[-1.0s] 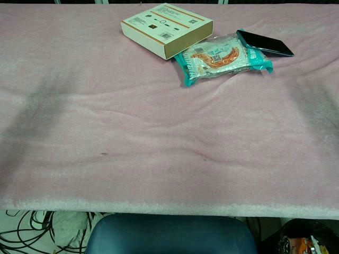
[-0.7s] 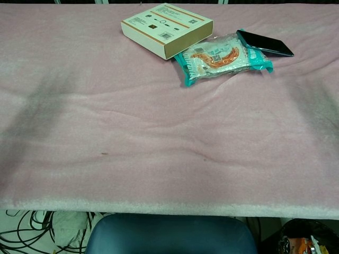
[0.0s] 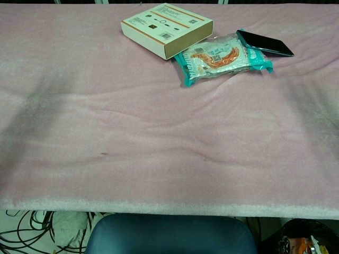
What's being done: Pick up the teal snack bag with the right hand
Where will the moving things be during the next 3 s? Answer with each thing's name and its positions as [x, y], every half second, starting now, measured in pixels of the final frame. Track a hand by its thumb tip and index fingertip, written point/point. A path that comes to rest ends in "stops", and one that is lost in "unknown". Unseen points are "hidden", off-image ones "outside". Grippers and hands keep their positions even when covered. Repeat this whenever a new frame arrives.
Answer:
teal snack bag: [222, 58] [222, 58] [222, 58] [220, 59] [219, 65] [228, 35] [317, 19]
black smartphone: [265, 43] [265, 43] [265, 43] hidden hidden [272, 50] [278, 66]
right robot hand: outside [329, 76]/[338, 21] [241, 69]/[219, 10] [221, 79]/[201, 33] [216, 78]/[206, 50] [218, 50]/[213, 17] [290, 24]/[302, 0]

